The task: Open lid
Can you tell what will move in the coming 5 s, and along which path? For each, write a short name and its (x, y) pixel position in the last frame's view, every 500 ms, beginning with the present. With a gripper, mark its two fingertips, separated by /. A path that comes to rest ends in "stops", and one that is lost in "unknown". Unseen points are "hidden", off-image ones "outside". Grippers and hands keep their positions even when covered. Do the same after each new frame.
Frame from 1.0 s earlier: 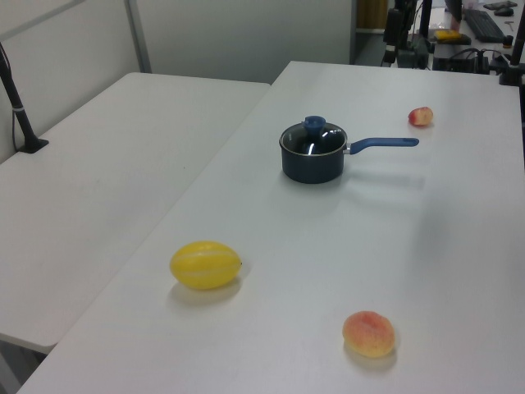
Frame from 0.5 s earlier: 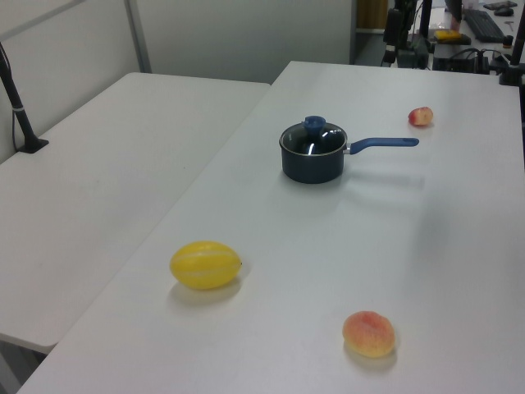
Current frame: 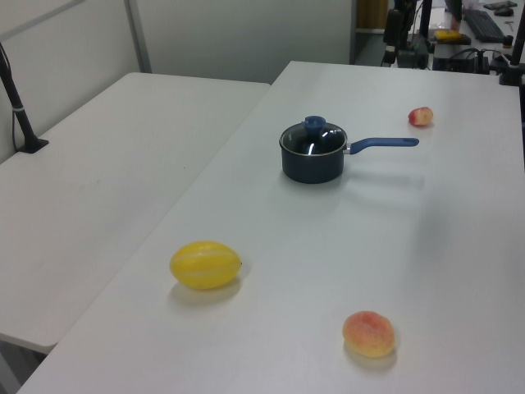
glass pot lid with blue knob: (313, 136) (313, 136) (313, 136) (313, 136) (313, 136) (313, 136) (313, 136) (313, 136) (312, 129) (314, 117) (329, 112)
gripper: (399, 50)/(389, 63) (375, 56)/(363, 69) (356, 65)/(343, 77) (340, 80)/(326, 93) (332, 97)/(317, 111) (325, 109)/(309, 124) (322, 121)/(306, 137) (318, 127)/(308, 138) (315, 127)/(307, 135) (318, 112)/(311, 119) (334, 106)/(326, 114)

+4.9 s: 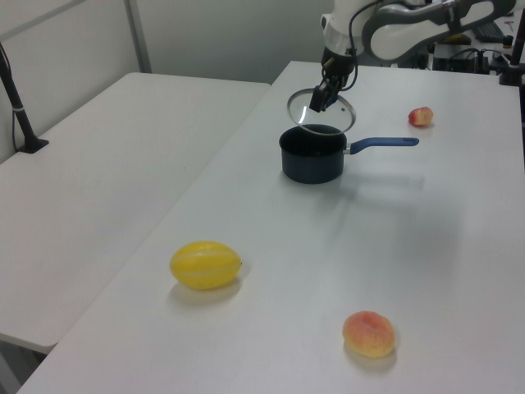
glass pot lid with blue knob: (322, 112) (353, 112) (378, 138) (402, 171) (420, 193) (421, 199) (416, 198) stops
gripper: (327, 107)/(320, 115) (358, 104)/(351, 113) (380, 130)/(376, 140) (403, 165)/(402, 176) (422, 191)/(421, 203) (425, 189)/(424, 200) (416, 191)/(416, 202) (416, 187)/(415, 203) (413, 175)/(412, 198) (400, 127)/(394, 148) (401, 69)/(389, 87)

